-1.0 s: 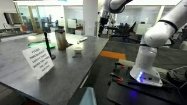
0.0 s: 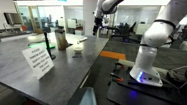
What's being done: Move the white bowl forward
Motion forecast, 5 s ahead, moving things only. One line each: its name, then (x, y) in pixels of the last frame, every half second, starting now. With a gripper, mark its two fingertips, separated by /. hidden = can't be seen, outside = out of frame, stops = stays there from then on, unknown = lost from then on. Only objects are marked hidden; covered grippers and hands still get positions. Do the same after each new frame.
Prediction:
white bowl: (78, 50) (78, 50) (78, 50) (78, 50) (78, 50) (78, 50) (81, 49) (83, 49) (85, 50) (93, 52) (94, 52)
gripper: (96, 32)/(94, 35) (87, 39)/(84, 42) (81, 43)/(78, 46) (80, 46)/(77, 49) (79, 49)/(76, 52) (78, 51)/(77, 53) (79, 51)/(78, 51) (81, 50)/(81, 51) (82, 51)/(82, 52) (90, 54)/(90, 54) (93, 53)/(93, 53)

